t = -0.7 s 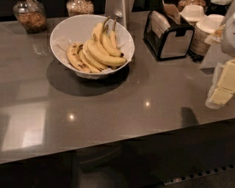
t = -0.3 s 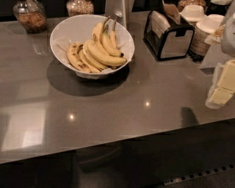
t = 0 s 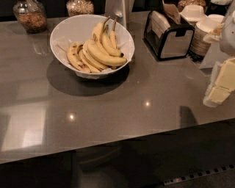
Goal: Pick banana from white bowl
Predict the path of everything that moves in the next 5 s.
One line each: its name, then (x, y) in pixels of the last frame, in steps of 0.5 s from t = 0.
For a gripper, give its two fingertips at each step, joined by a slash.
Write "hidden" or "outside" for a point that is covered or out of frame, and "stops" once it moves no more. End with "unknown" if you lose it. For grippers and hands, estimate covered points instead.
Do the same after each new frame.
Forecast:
robot gripper with cream fingers: (211, 104)/(207, 101) (188, 94)/(184, 91) (166, 85)/(163, 82) (145, 77)/(142, 74) (124, 69)/(122, 66) (116, 68)/(114, 65) (103, 63)/(102, 59) (93, 59)/(94, 54) (92, 61)/(95, 52) (91, 63)/(96, 51) (94, 64)/(100, 53)

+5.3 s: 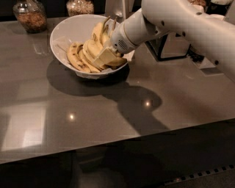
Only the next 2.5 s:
yellow banana: (103, 55) (103, 55) (104, 55) (104, 53) (105, 48) (105, 45)
robot gripper with cream fingers: (96, 65)/(102, 54) (98, 64)/(102, 55) (99, 63)/(103, 55) (100, 60)/(104, 53) (102, 56)/(105, 48) (105, 53)/(108, 45)

